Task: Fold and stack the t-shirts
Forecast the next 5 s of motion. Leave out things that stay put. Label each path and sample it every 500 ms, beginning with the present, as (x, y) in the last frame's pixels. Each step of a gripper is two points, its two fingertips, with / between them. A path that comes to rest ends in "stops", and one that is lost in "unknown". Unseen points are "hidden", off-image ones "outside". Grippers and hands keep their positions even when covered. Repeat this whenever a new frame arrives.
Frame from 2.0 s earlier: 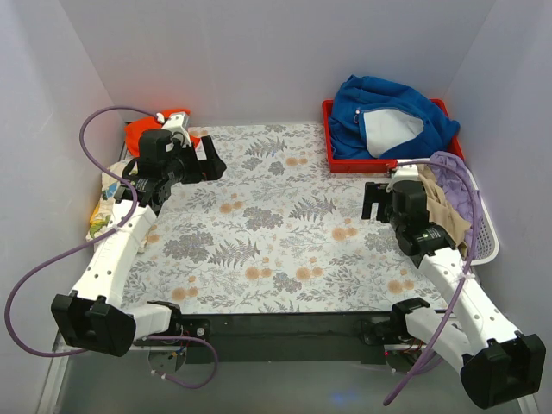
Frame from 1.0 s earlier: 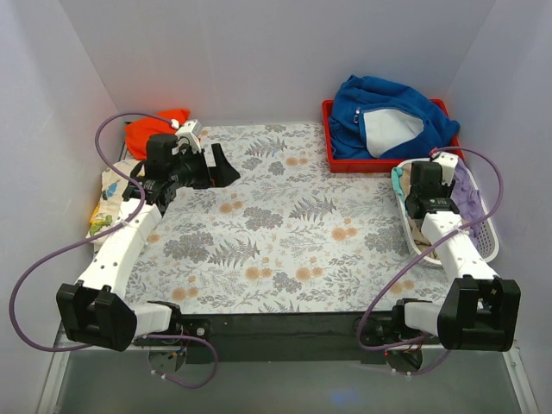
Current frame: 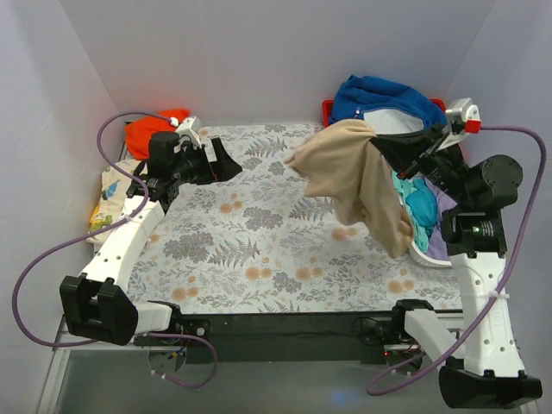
tan t-shirt: (355, 179) (284, 235) (285, 234) (285, 229) (286, 229) (286, 226) (256, 206) (251, 213) (250, 211) (252, 210) (270, 204)
robot's left gripper: (217, 171)/(242, 167) (199, 164)/(227, 158) (223, 198)/(246, 194) (243, 237)/(264, 232) (251, 246)/(276, 242) (263, 224)/(265, 224) (223, 157)/(226, 156) (232, 169)/(235, 168) (230, 166)/(233, 166) (228, 170)/(230, 170) (198, 149)/(201, 149)
robot's right gripper: (372, 135)/(372, 135) (291, 187)/(291, 187) (277, 183)/(278, 183) (303, 166)/(315, 161) (317, 201)/(328, 196) (321, 230)/(331, 227) (309, 238)/(317, 236) (264, 252)/(273, 245) (241, 255)/(251, 244) (272, 248)/(272, 248) (343, 195)/(343, 195)

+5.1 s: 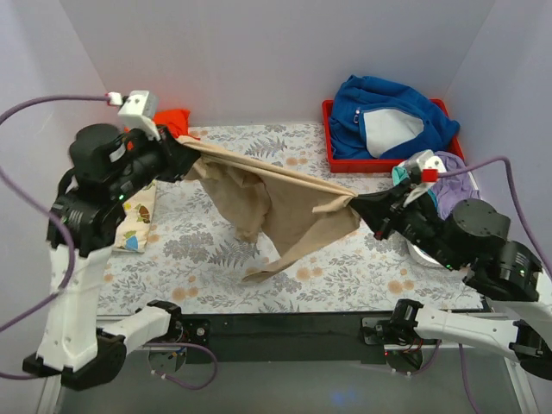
tan t-shirt: (273, 203) (281, 233) (289, 264) (295, 259) stops
robot's left gripper: (194, 150)/(198, 151) (177, 173)/(183, 175) (226, 210)/(233, 209) (224, 166)/(242, 163) (231, 226)/(251, 223) (210, 227)/(230, 221) (212, 231)/(230, 225) (223, 233)/(238, 229) (229, 229)/(231, 228) (228, 223)/(241, 222) (229, 234)/(240, 234)
robot's right gripper: (347, 196)/(347, 196) (388, 199)/(388, 199) (338, 208)/(338, 208) (354, 182)/(354, 182) (343, 182)/(343, 182) (342, 179)/(342, 179) (341, 185)/(341, 185) (342, 185)/(342, 185) (344, 184)/(344, 184) stops

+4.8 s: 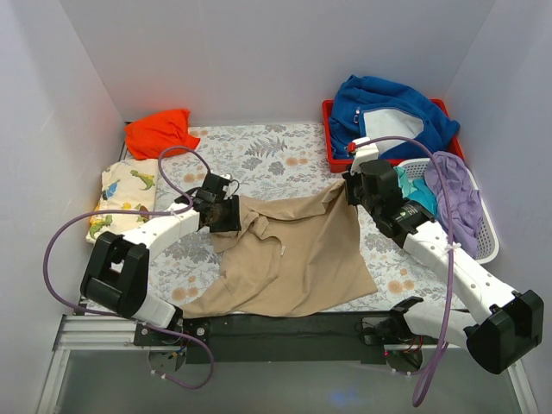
tan t-shirt: (294, 256) (294, 256) (294, 256) (294, 256) (294, 256) (294, 255) (294, 249) (289, 236) (265, 238) (253, 251) (273, 274)
robot's left gripper: (228, 229)/(240, 228) (228, 236)/(238, 236) (227, 234)/(233, 234) (228, 233)/(232, 233) (231, 225)/(233, 225) (230, 223)/(235, 223) (231, 223)/(233, 223) (206, 156)/(208, 156) (149, 147)/(152, 147) (95, 209)/(97, 213) (188, 161)/(191, 162)
robot's right gripper: (348, 182)/(348, 182) (347, 184)/(347, 184) (347, 187)/(347, 187) (346, 187)/(346, 187) (346, 187)/(346, 187) (346, 187)/(346, 187) (345, 187)/(345, 187) (372, 180)/(372, 180) (409, 180)/(409, 180) (417, 199)/(417, 199) (382, 196)/(382, 196)

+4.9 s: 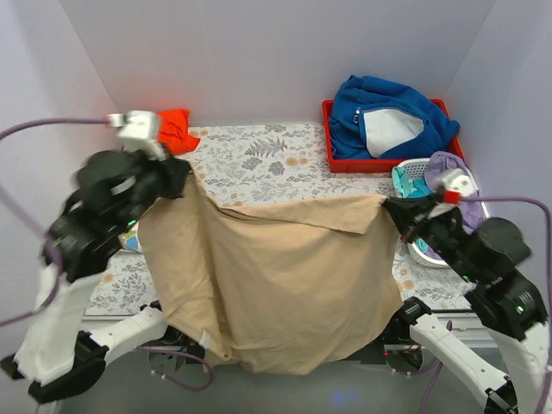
tan t-shirt: (272, 276) (280, 254) (285, 235) (285, 229) (285, 229) (285, 229) (286, 229) (289, 229) (295, 230) stops
robot's left gripper: (188, 161)/(191, 162) (199, 160)/(201, 160) (222, 143)/(225, 143) (202, 129)/(228, 128) (231, 227)/(251, 219) (219, 222)/(241, 214) (219, 213)/(241, 205) (200, 206)/(224, 204) (187, 199)/(211, 200) (224, 201)/(244, 199) (222, 213)/(242, 211)
robot's right gripper: (382, 196)/(382, 196) (356, 198)/(356, 198) (358, 179)/(358, 179) (333, 160)/(362, 153) (314, 213)/(337, 206) (312, 231)/(333, 223) (312, 233)/(332, 226) (323, 238)/(346, 233) (333, 239)/(358, 236) (330, 241)/(354, 236) (332, 248)/(357, 244)

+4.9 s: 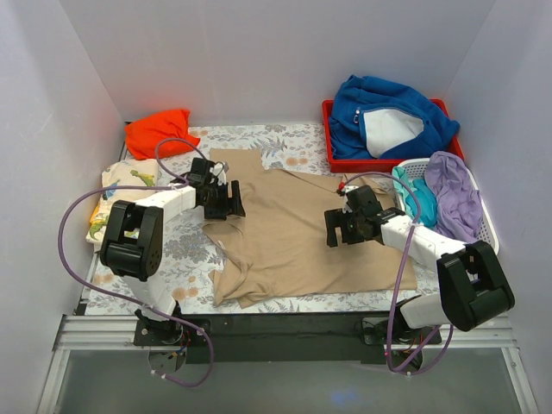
tan t-shirt: (298, 233) (296, 232) (294, 231) (293, 230) (293, 230) (292, 232) (288, 238) stops
robot's left gripper: (226, 218)/(245, 215) (208, 207)/(229, 208) (189, 201)/(210, 203) (215, 157)/(236, 156) (240, 235)/(256, 231) (224, 258)/(243, 254) (195, 273)/(215, 270) (219, 232)/(237, 227) (224, 259)/(241, 255) (189, 265)/(209, 262) (189, 235)/(211, 229)
robot's right gripper: (329, 242)/(353, 238) (339, 255)/(365, 252) (336, 257)/(363, 253) (325, 199)/(352, 194) (310, 230)/(334, 224) (306, 262)/(329, 255) (295, 287)/(317, 276) (291, 289)/(313, 275) (295, 279)/(318, 266) (301, 279)/(325, 267) (307, 267)/(332, 256)

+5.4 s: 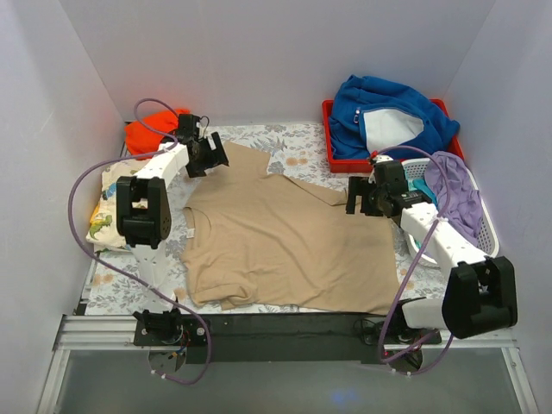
robot's left gripper: (206, 174)/(229, 165) (220, 159)/(238, 150) (222, 153)/(239, 143) (220, 151)/(239, 145) (233, 150)/(244, 149) (239, 154)/(241, 154) (237, 154)/(239, 153) (234, 151)/(236, 151) (235, 151)/(237, 151) (235, 153)/(236, 153) (230, 142)/(232, 142)
robot's right gripper: (347, 208)/(374, 209) (344, 203)/(368, 206) (344, 200)/(363, 200) (340, 201)/(361, 200) (339, 202)/(357, 200) (345, 203)/(359, 200) (357, 202)/(358, 201) (350, 200)/(358, 199) (346, 201)/(354, 199) (353, 198)/(353, 198) (366, 192)/(366, 192)

